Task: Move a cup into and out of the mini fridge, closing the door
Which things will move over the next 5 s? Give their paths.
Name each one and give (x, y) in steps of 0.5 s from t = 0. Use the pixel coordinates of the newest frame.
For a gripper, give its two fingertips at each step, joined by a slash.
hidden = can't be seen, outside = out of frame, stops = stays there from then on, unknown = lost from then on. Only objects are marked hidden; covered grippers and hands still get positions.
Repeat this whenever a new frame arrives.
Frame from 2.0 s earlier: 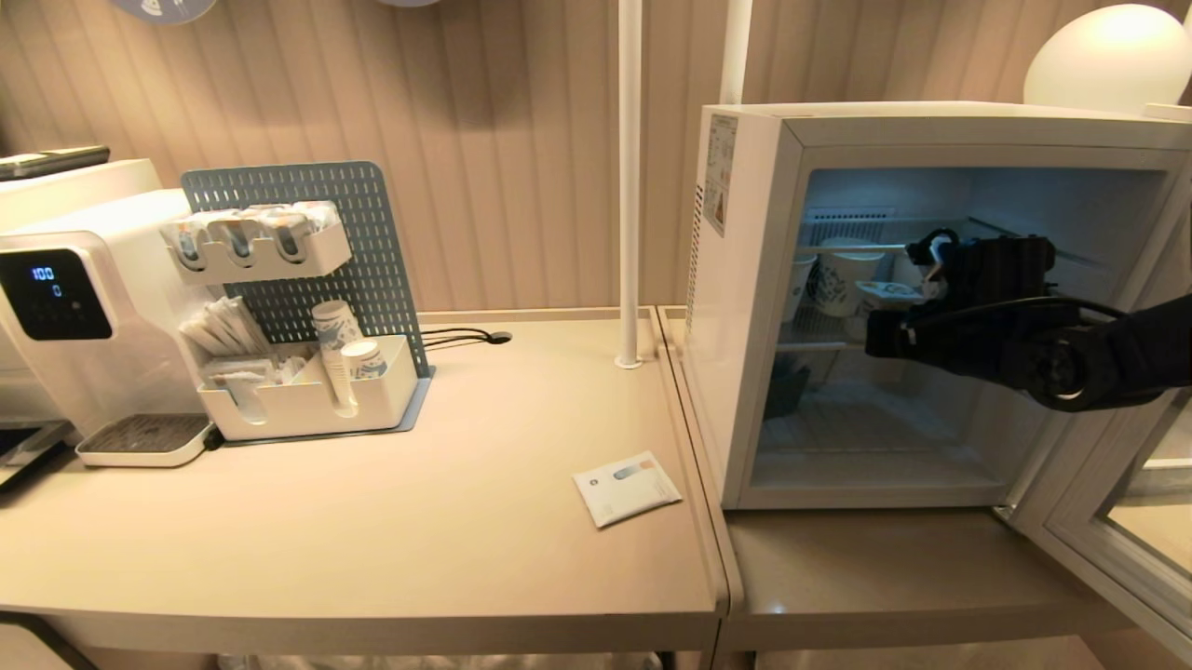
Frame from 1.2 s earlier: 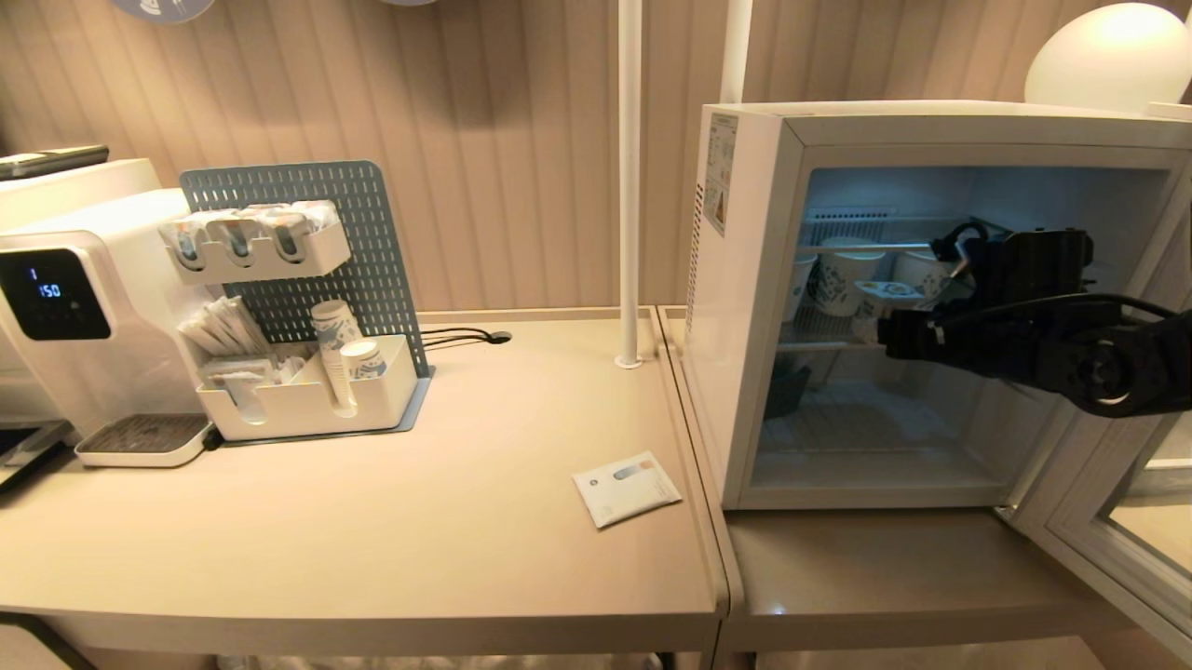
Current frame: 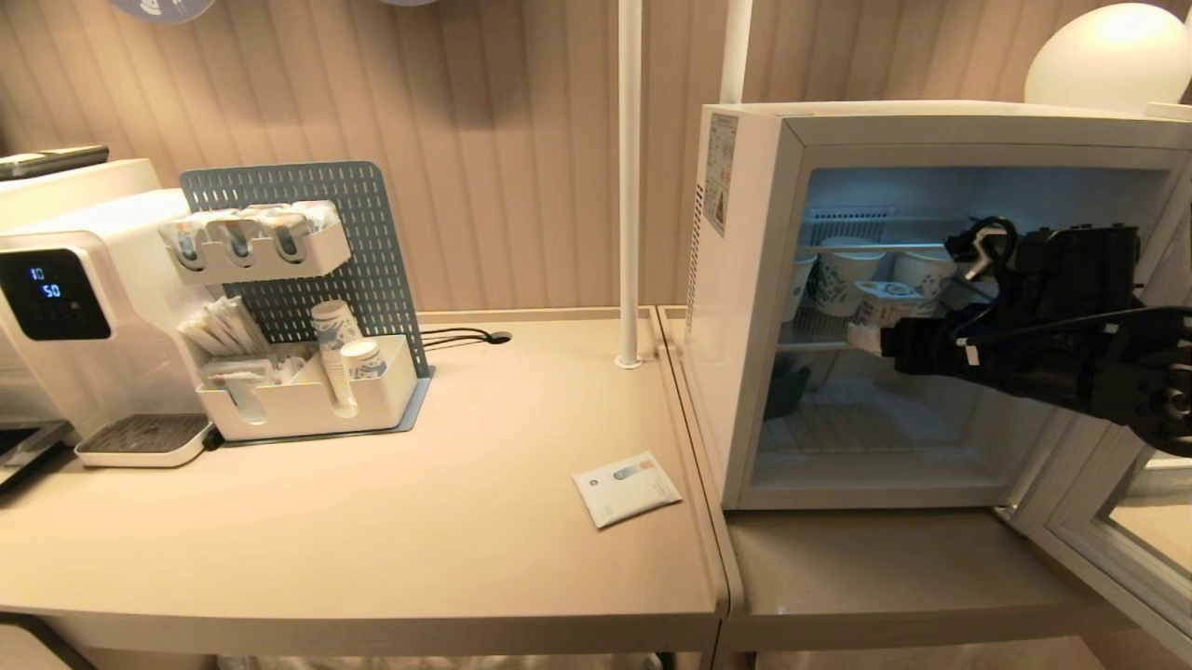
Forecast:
small yogurt cup with blue lid: (885, 313) (885, 313) (885, 313) (885, 313) (885, 313) (876, 306) (858, 293) (840, 280) (814, 263) (772, 259) (725, 260)
mini fridge door with glass window: (1151, 432) (1151, 432) (1151, 432) (1151, 432) (1151, 432) (1146, 419) (1137, 393) (1127, 366) (1090, 337) (1052, 334) (1017, 339)
robot's right gripper: (854, 347)/(942, 345) (906, 364)/(1007, 361) (1158, 399)/outside outside outside outside outside stops

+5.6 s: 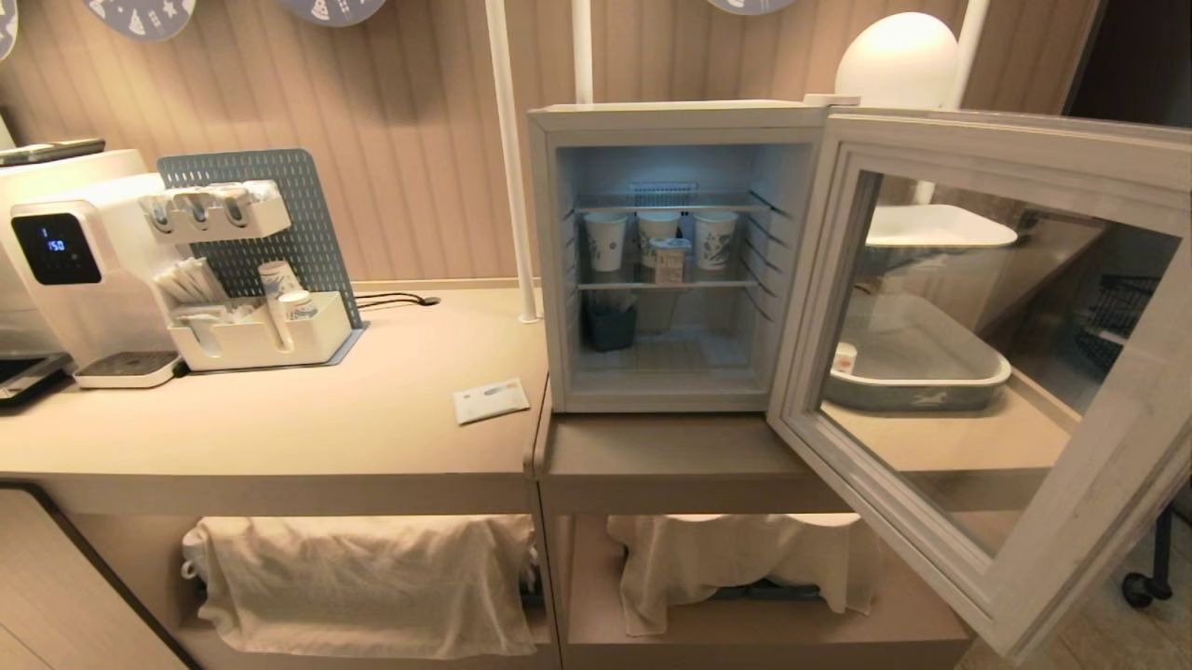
small yogurt cup with blue lid: (669, 261) (631, 261) (594, 261) (579, 261) (579, 261) (579, 261) (579, 261) (579, 261) (579, 261) (579, 261) hidden
mini fridge door with glass window: (974, 346) (927, 348) (879, 349) (861, 350) (861, 350) (840, 353) (756, 362) (613, 328) (569, 291) (571, 280) (572, 277)
robot's right gripper: outside outside outside outside (1008, 399)/(1008, 400) (931, 420)/(931, 421) (791, 369)/(792, 370) (611, 316)/(613, 316) (500, 340)/(502, 339) (494, 345)/(496, 344) (578, 295)/(581, 295)

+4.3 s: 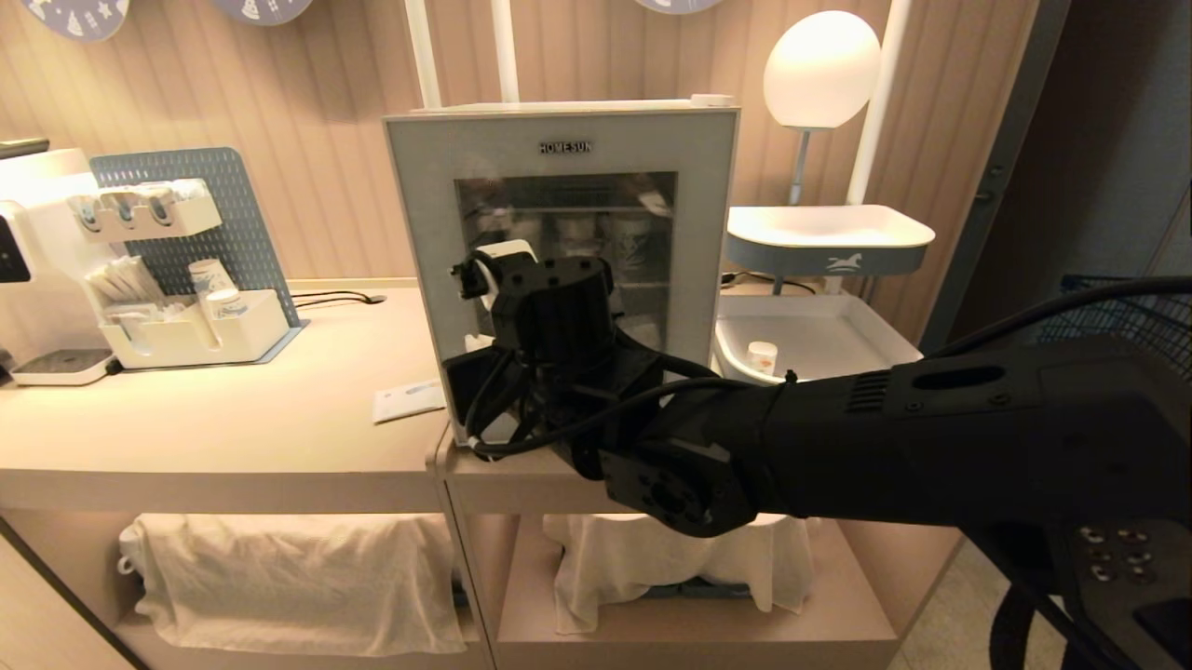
small yogurt cup with blue lid: (579, 261) hidden (579, 261) (579, 261) (579, 261) (579, 261) (579, 261) (579, 261) (587, 261) (615, 262) (629, 276)
mini fridge door with glass window: (570, 281) (571, 278) (572, 277) (572, 277) (572, 277) (572, 277) (572, 277) (572, 277) (583, 278) (616, 279) (631, 293)
robot's right gripper: (487, 353)/(490, 352) (514, 333)/(517, 333) (761, 231)/(764, 231) outside outside outside outside stops

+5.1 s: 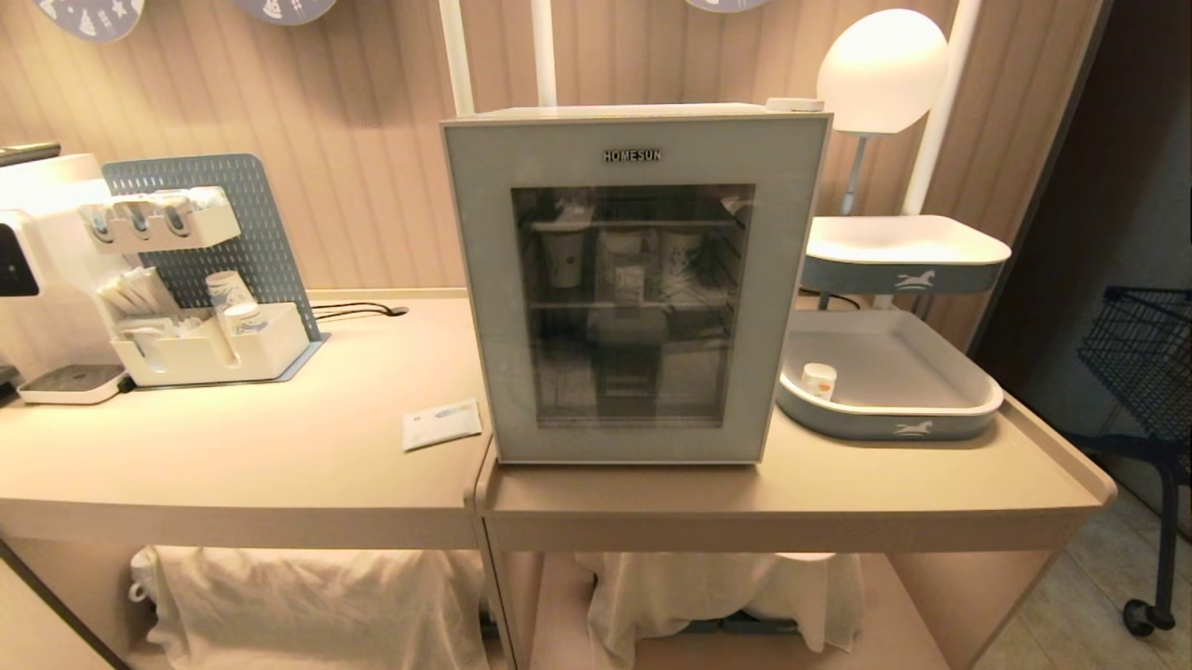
mini fridge door with glass window: (631, 296) (639, 316) stops
robot's left gripper: outside outside outside outside (307, 262)/(312, 261) (383, 310)/(383, 310) (429, 336)/(428, 360) (471, 334)/(476, 364) (467, 330)/(479, 358) (451, 332)/(466, 358) (445, 336)/(459, 361)

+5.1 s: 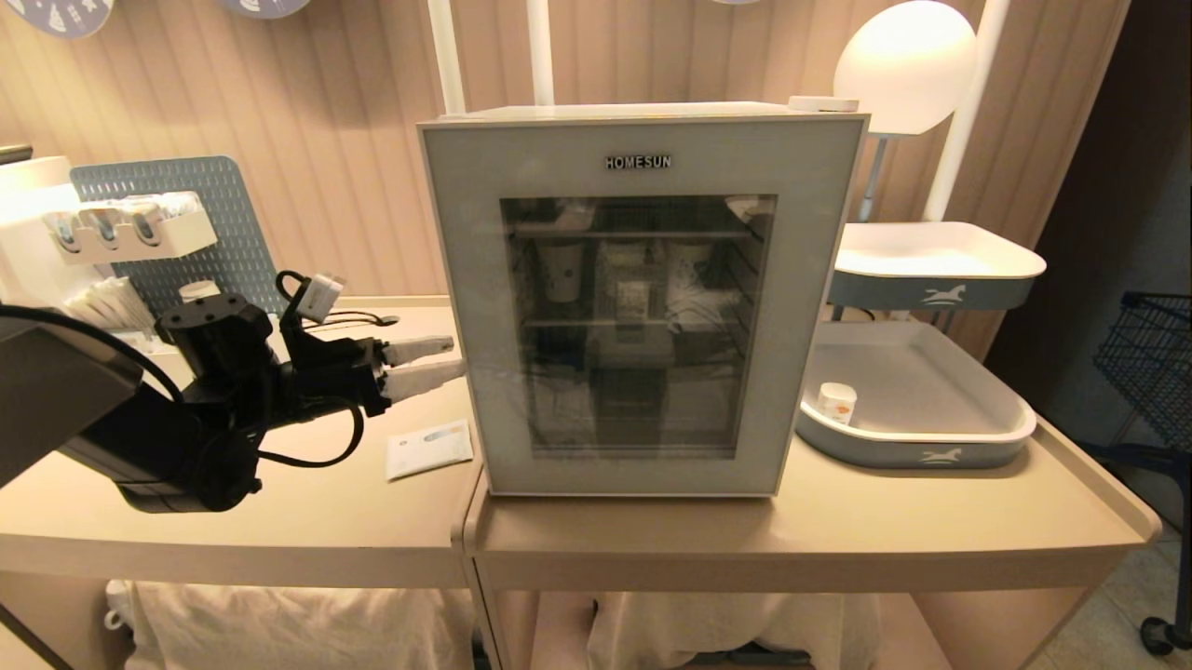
mini fridge door with glass window: (637, 314) (639, 315) (636, 324) (633, 345) (635, 349) (635, 350) (635, 350) (635, 350) (668, 379) (851, 417) (980, 408)
robot's left gripper: (448, 335)/(462, 361) (483, 339)/(497, 367) (477, 360)/(487, 390) (425, 387)/(418, 439) (389, 554)/outside (277, 429)/(218, 506) (313, 346)/(314, 346) (456, 382)/(459, 382) (515, 408)/(515, 407) (578, 585)/(576, 589) (496, 441)/(495, 442)

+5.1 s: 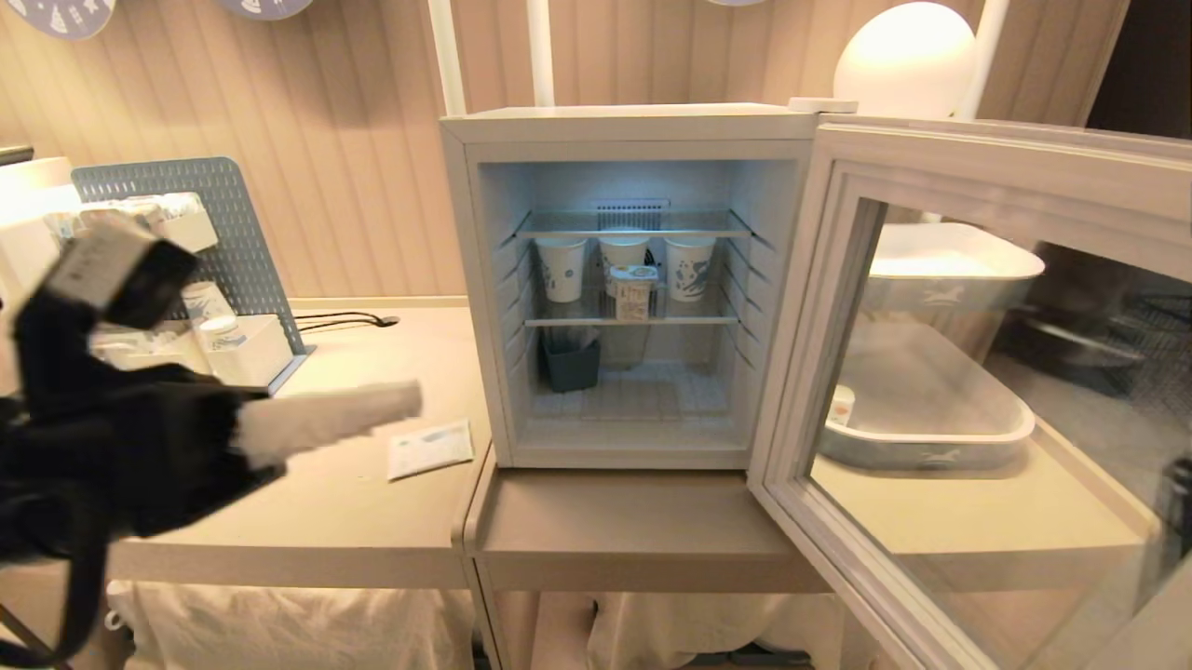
small yogurt cup with blue lid: (633, 294) (633, 294) (633, 294) (633, 294) (633, 294) (633, 294) (663, 293) (729, 291) (776, 297) (811, 308) (846, 318)
mini fridge door with glass window: (1008, 402) (1011, 381) (1005, 373) (1004, 372) (1005, 374) (1009, 377) (1037, 375) (1070, 365) (1095, 372) (1118, 389) (1140, 406)
robot's left gripper: (406, 378)/(405, 378) outside outside outside outside outside stops

